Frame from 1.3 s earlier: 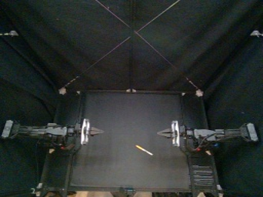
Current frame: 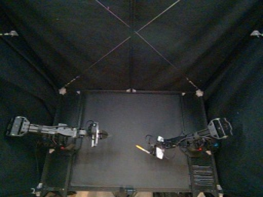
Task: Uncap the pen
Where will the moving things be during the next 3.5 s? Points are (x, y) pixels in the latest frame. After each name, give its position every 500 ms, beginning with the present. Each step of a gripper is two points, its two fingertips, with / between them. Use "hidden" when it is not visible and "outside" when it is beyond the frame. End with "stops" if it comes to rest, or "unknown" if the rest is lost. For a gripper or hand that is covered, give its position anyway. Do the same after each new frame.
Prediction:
white pen with orange cap: (144, 150) (144, 150) (144, 151) (140, 146) (135, 139) (131, 137) (127, 136) (127, 136)
robot's left gripper: (110, 135)/(109, 138) (111, 134)/(110, 141) (111, 134)/(110, 140) (113, 133)/(113, 140) (118, 133)/(117, 140) (120, 132)/(120, 142) (121, 131)/(121, 140) (121, 131)/(121, 139)
robot's right gripper: (154, 158)/(155, 150) (152, 160)/(153, 151) (151, 160)/(152, 153) (150, 155)/(150, 152) (141, 143)/(141, 140) (135, 141)/(135, 138) (133, 140)/(133, 137) (132, 140)/(132, 137)

